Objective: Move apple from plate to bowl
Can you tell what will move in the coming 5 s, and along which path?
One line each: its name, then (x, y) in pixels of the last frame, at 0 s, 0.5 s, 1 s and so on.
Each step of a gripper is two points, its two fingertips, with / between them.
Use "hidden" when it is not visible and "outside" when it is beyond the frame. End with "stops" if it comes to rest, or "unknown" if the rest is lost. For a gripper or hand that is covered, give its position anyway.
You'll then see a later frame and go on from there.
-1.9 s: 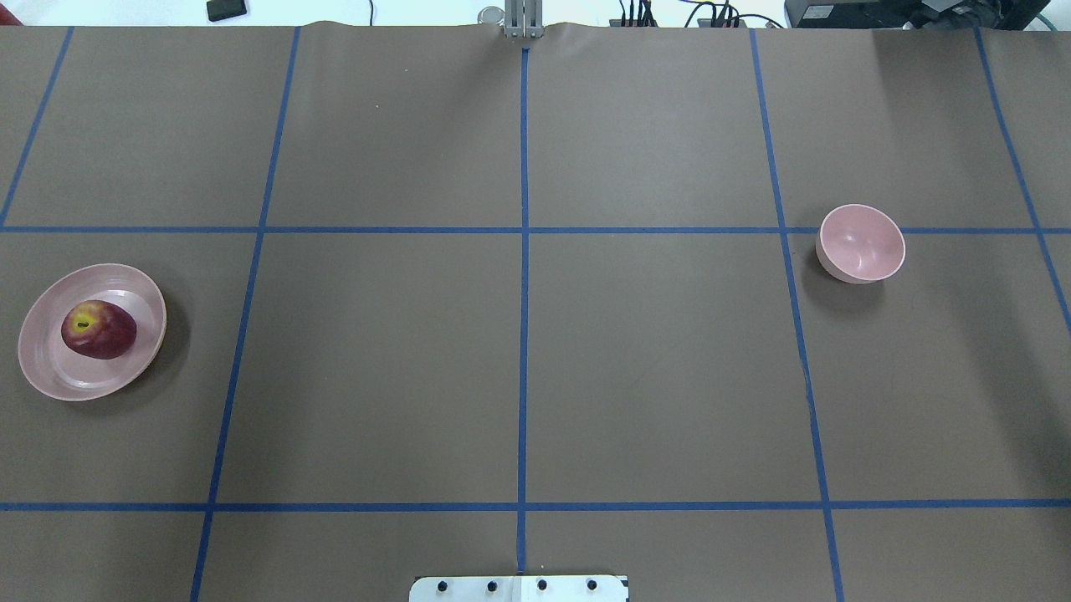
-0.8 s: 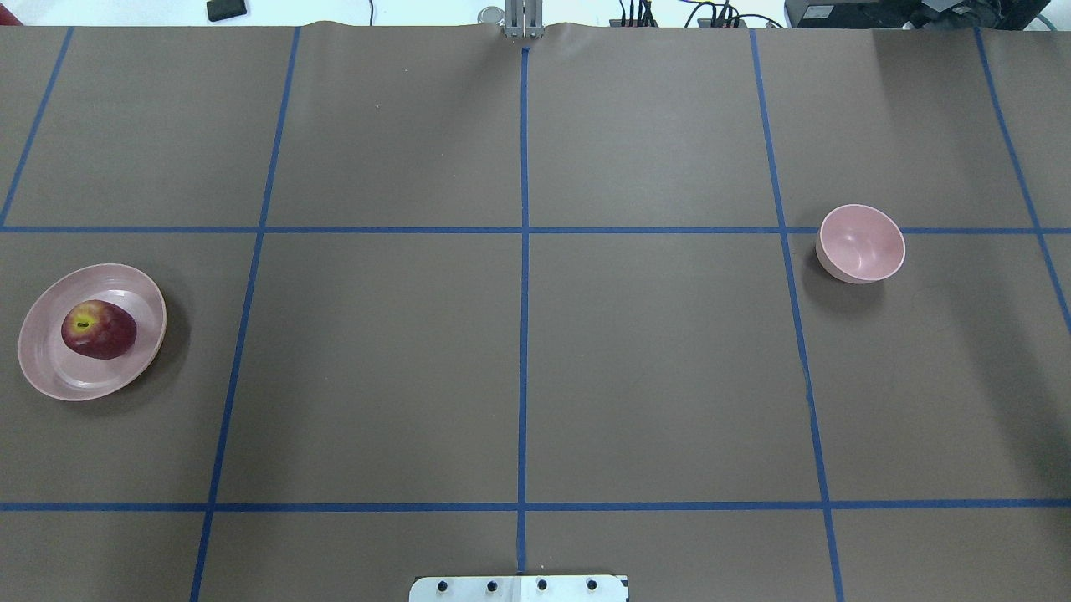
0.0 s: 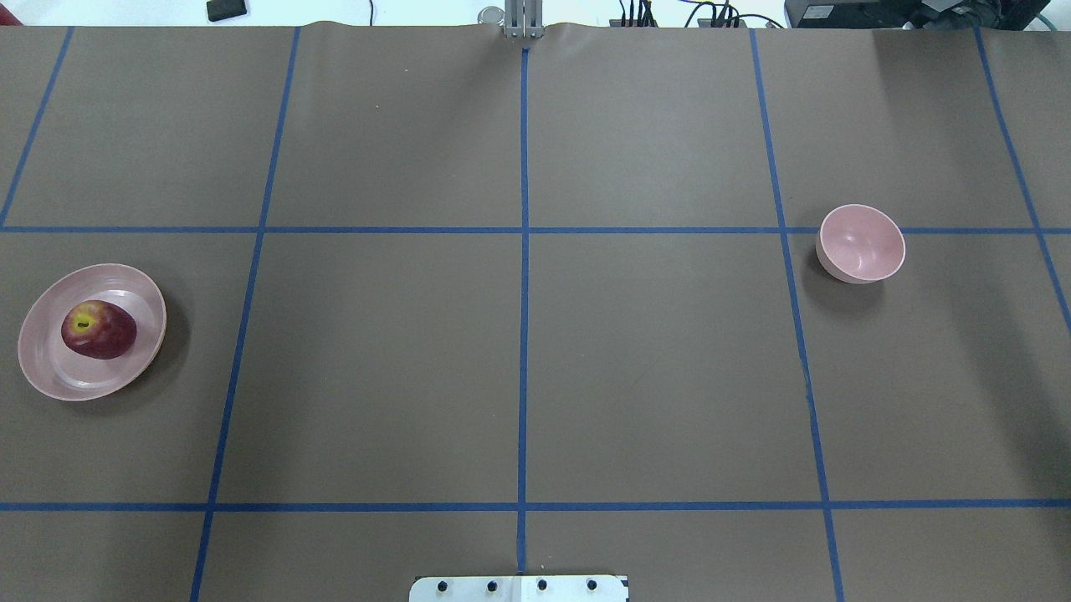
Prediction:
small pink bowl: (860, 244) (860, 244) (860, 244) (860, 244) (860, 244) (860, 244) (852, 242) (751, 217) (649, 199) (536, 226) (514, 253)
robot's right gripper: outside outside outside (961, 254)/(1021, 252) (874, 237)/(932, 238) (874, 247)/(926, 249) (889, 251)/(895, 252) (854, 219)/(856, 219) (679, 218)/(682, 219) (566, 242)/(569, 243) (554, 269)/(556, 270)

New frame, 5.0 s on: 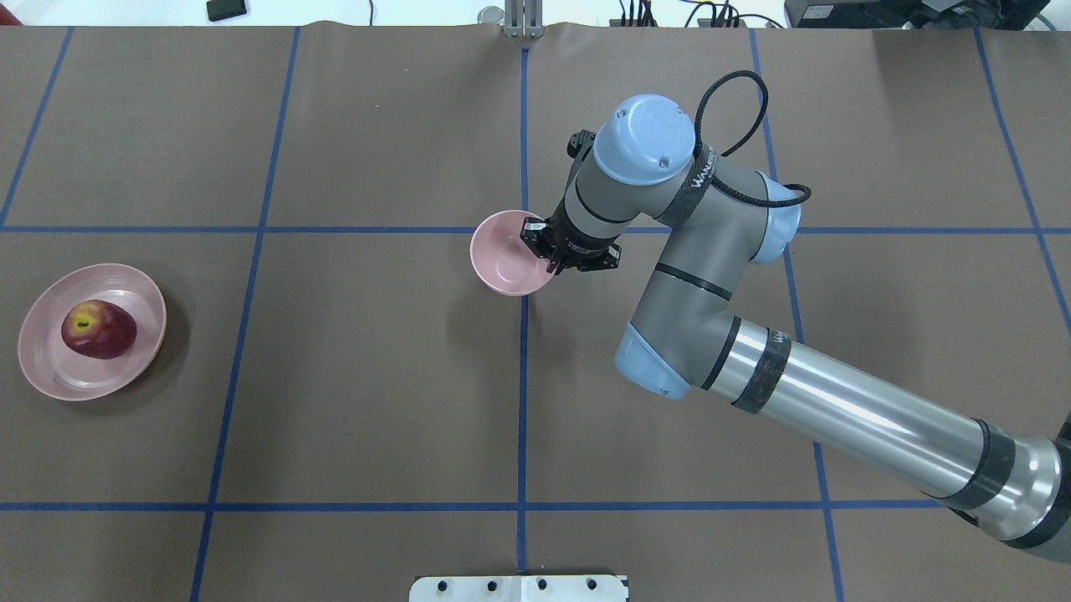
robot's left gripper: outside outside outside outside outside/(58, 262) (38, 298)/(106, 290) (45, 314)/(112, 306) (58, 325)/(123, 319) (63, 331)/(128, 325) (71, 334)/(130, 329) (86, 331)/(141, 322)
robot's right gripper: (553, 268)/(556, 269) (555, 274)/(563, 276) (542, 263)/(579, 274) (606, 225)/(670, 248) (712, 249)/(776, 265) (737, 261)/(801, 276) stops

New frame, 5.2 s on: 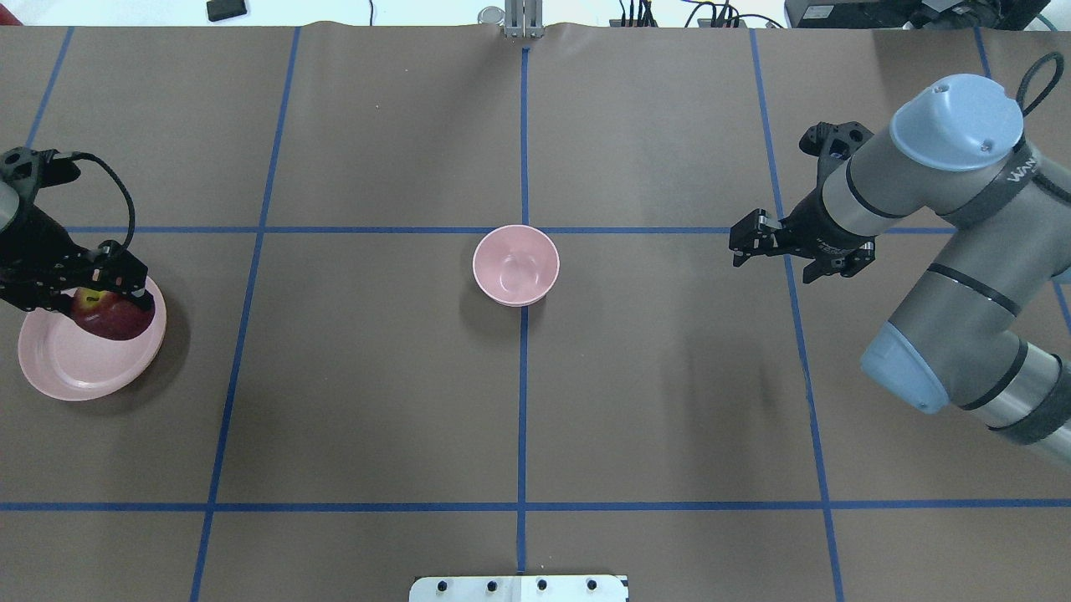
red apple: (112, 309) (277, 274) (434, 241) (504, 235) (517, 251) (519, 259) stops
robot's left gripper: (89, 313)/(148, 302) (215, 273)/(278, 259) (410, 247)/(468, 230) (479, 244)/(531, 229) (491, 263)/(542, 249) (491, 266)/(542, 253) (487, 266)/(544, 251) (489, 260)/(550, 244) (384, 229)/(448, 212) (157, 201)/(227, 208) outside
robot's right gripper: (738, 262)/(802, 277) (758, 264)/(822, 278) (824, 265)/(889, 272) (842, 270)/(907, 275) (843, 270)/(908, 276) (843, 271)/(908, 276) (843, 270)/(908, 276) (845, 267)/(910, 273) (885, 242)/(950, 248) (950, 219)/(1017, 222) (977, 214)/(1044, 217)

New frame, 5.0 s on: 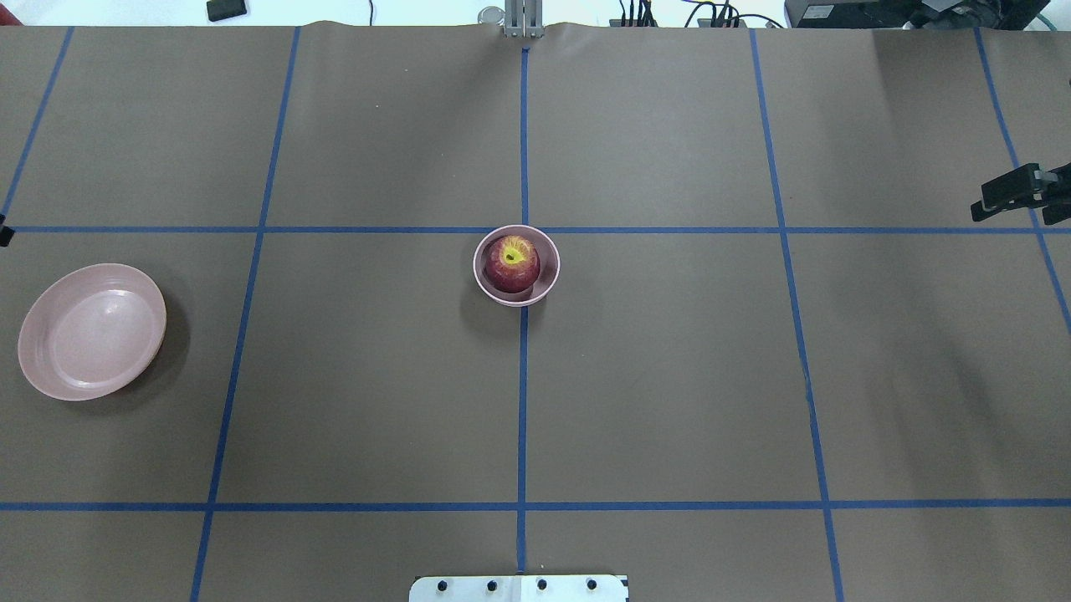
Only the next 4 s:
robot's left gripper: outside/(5, 235) outside outside outside outside outside outside outside outside
robot's right gripper: (976, 214)/(1044, 216) (983, 219)/(1051, 222) (988, 225)/(1055, 226) (993, 232)/(1060, 228) (1025, 241)/outside (1046, 232)/outside stops

